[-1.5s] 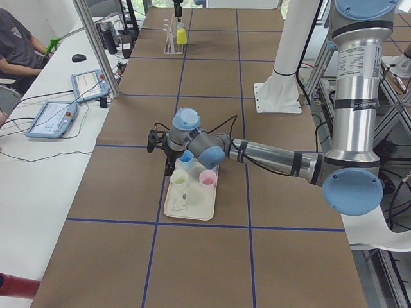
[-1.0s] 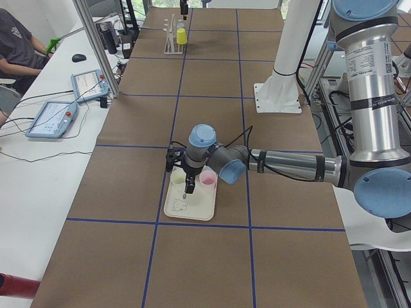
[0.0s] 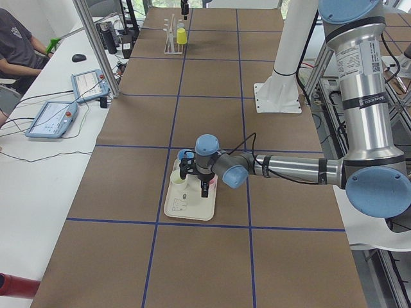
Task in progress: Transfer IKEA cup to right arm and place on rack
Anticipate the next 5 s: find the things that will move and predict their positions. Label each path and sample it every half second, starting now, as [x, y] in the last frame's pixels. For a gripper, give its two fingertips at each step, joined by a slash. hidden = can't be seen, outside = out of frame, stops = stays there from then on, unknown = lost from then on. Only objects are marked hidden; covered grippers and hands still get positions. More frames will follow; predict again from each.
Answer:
pink cup: [208, 180] [204, 168] [200, 155] [196, 143] [188, 108] [191, 70] [196, 51] [200, 40] [205, 34] [209, 32] [211, 30]
robot's left gripper: [205, 196]/[206, 179] [209, 187]/[209, 184] [217, 182]/[217, 182] [203, 152]/[203, 151] [191, 109]/[191, 109] [198, 73]/[198, 73] [200, 56]/[200, 56] [205, 43]/[205, 43] [210, 40]/[210, 40] [215, 37]/[215, 36] [218, 35]/[218, 35]
robot's right gripper: [186, 21]/[184, 16] [187, 21]/[184, 16] [186, 21]/[184, 17] [185, 20]/[183, 15] [185, 23]/[184, 21] [188, 20]/[189, 24] [196, 17]/[197, 25] [204, 17]/[205, 30] [209, 18]/[209, 33] stops

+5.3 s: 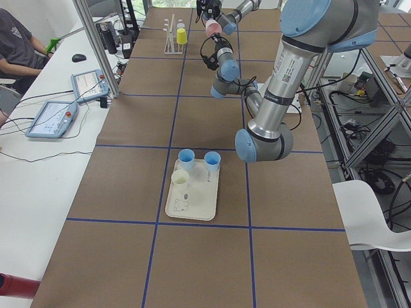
pink cup: [213, 28] [214, 28] [215, 28] [215, 28] [213, 27] [210, 26] [205, 24] [188, 18] [187, 15] [185, 11] [184, 11]
robot's left gripper: [218, 35]/[218, 34] [219, 34]/[219, 34] [220, 34]/[219, 33] [220, 34]/[219, 34] [220, 35]/[218, 33] [221, 41]/[213, 31] [212, 57]/[206, 45] [195, 71]/[187, 56] [184, 82]/[178, 65] [181, 85]/[176, 67] [181, 84]/[176, 67]
robot's right gripper: [210, 19]/[210, 34] [211, 20]/[211, 35] [211, 20]/[211, 35] [211, 20]/[212, 34] [211, 22]/[212, 34] [211, 21]/[211, 32] [199, 18]/[199, 28] [187, 12]/[187, 18] [184, 4]/[184, 5] [183, 7]/[183, 4] [183, 11]/[182, 7]

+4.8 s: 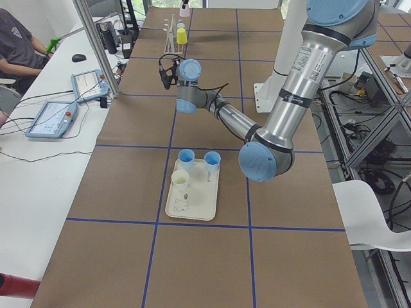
pink cup: [184, 10] [183, 13] [181, 16] [181, 19] [180, 22] stops
robot's left gripper: [181, 84]/[176, 67] [181, 84]/[176, 67] [182, 84]/[176, 66] [182, 83]/[176, 65] [182, 84]/[176, 66] [176, 101]/[174, 82] [169, 133]/[171, 115] [163, 167]/[167, 149] [166, 189]/[170, 171] [172, 196]/[174, 179] [175, 195]/[177, 179]
robot's right gripper: [184, 9]/[183, 6] [182, 12]/[181, 9] [181, 16]/[179, 12] [180, 18]/[179, 14] [180, 19]/[178, 14] [180, 19]/[178, 14] [180, 19]/[178, 14] [180, 20]/[178, 15] stops

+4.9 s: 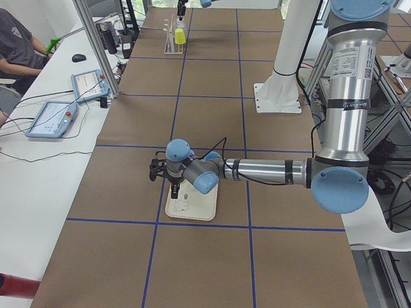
cream cup: [180, 180] [180, 180] [180, 180] [179, 177] [173, 162] [170, 141] [175, 102] [189, 63] [199, 44] [205, 38] [210, 34]
robot's left gripper: [175, 195]/[177, 178] [178, 193]/[179, 181] [179, 189]/[180, 184] [180, 184]/[180, 184] [177, 170]/[177, 170] [169, 149]/[169, 148] [179, 104]/[179, 104] [196, 65]/[195, 65] [204, 49]/[204, 49] [209, 45]/[209, 45] [215, 41]/[215, 41]
robot's right gripper: [181, 22]/[179, 17] [182, 22]/[180, 17] [182, 22]/[180, 17] [180, 20]/[178, 16] [173, 16]/[173, 14] [174, 19]/[176, 19] [186, 28]/[188, 30] [196, 32]/[197, 38] [202, 28]/[205, 39] [207, 25]/[210, 38] [209, 24]/[211, 39]

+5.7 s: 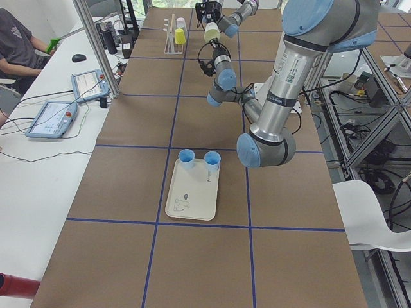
cream cup: [212, 33] [212, 32] [199, 32] [184, 32] [171, 28] [163, 18] [163, 18] [164, 21] [164, 26] [165, 31] [165, 34]
robot's left gripper: [216, 39]/[216, 39] [218, 43]/[213, 37] [209, 63]/[200, 50] [197, 81]/[190, 66] [181, 105]/[177, 87] [169, 121]/[166, 102] [165, 126]/[163, 108] [165, 127]/[163, 108] [165, 126]/[163, 108] [165, 127]/[163, 109] [167, 134]/[166, 116]
robot's right gripper: [209, 24]/[211, 38] [210, 26]/[212, 37] [204, 23]/[205, 34] [183, 26]/[183, 35] [166, 25]/[166, 29] [162, 17]/[162, 16] [165, 18]/[163, 15] [162, 21]/[161, 17] [164, 25]/[163, 21] [165, 28]/[164, 24] [165, 30]/[164, 24]

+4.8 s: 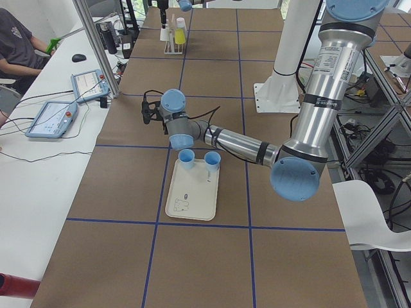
blue cup: [213, 161] [213, 161] hidden hidden [213, 161] [212, 162] [208, 150] [204, 131] [197, 103] [195, 84] [192, 65]
robot's left gripper: [165, 129]/[164, 110] [171, 145]/[170, 126] [190, 167]/[188, 149] [206, 170]/[203, 152] [213, 175]/[210, 159] [214, 173]/[213, 167] [214, 159]/[214, 159] [208, 139]/[208, 139] [199, 107]/[199, 107] [200, 81]/[200, 80] [194, 67]/[194, 66]
robot's right gripper: [165, 30]/[164, 25] [165, 29]/[163, 23] [164, 29]/[163, 23] [165, 28]/[163, 23] [165, 29]/[164, 23] [165, 27]/[163, 22] [175, 23]/[173, 19] [185, 22]/[184, 19] [191, 32]/[191, 30] [197, 39]/[198, 41] [202, 39]/[203, 47]

